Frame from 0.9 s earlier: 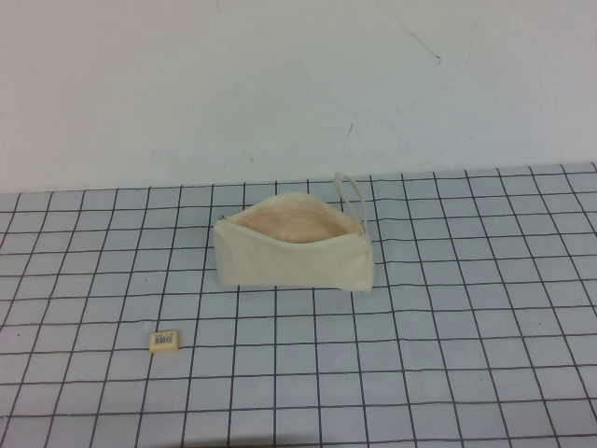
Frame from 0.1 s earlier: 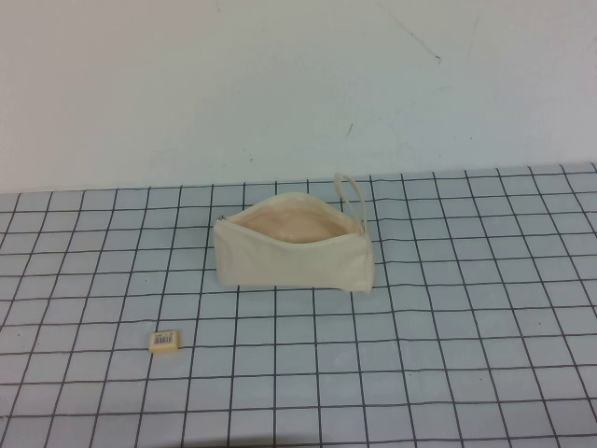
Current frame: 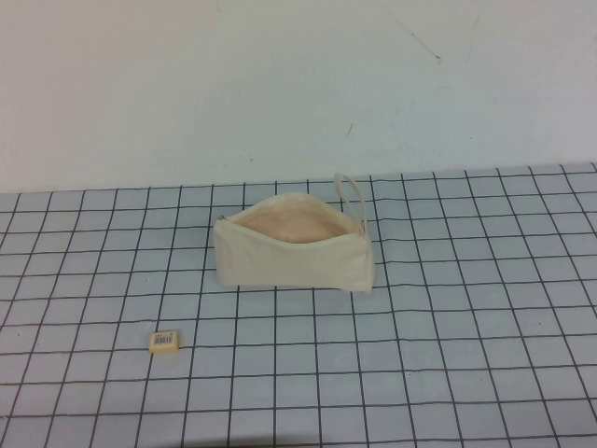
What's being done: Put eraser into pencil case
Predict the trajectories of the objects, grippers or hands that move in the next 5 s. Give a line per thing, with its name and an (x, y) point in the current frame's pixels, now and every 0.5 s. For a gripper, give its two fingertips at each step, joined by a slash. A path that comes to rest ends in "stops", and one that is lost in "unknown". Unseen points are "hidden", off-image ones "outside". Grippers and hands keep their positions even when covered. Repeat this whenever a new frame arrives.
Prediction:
robot's left gripper: outside outside outside outside (74, 306)/(74, 306) (141, 337)/(184, 335) (151, 342)/(195, 342) (165, 338)/(173, 338) (226, 170)/(234, 170) (262, 161)/(294, 164) (136, 16)/(136, 16)

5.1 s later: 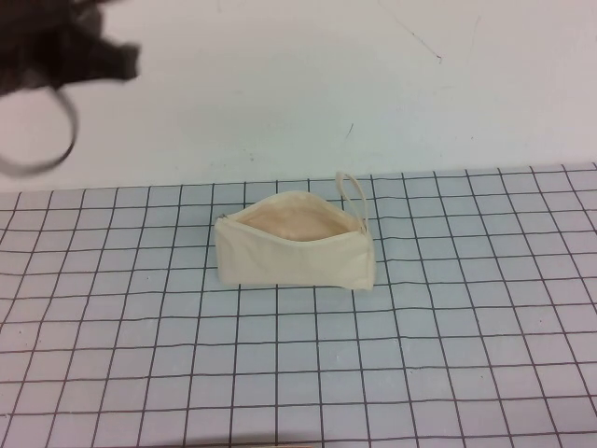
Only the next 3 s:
robot's left gripper: (88, 29)/(88, 29) outside outside outside outside outside outside

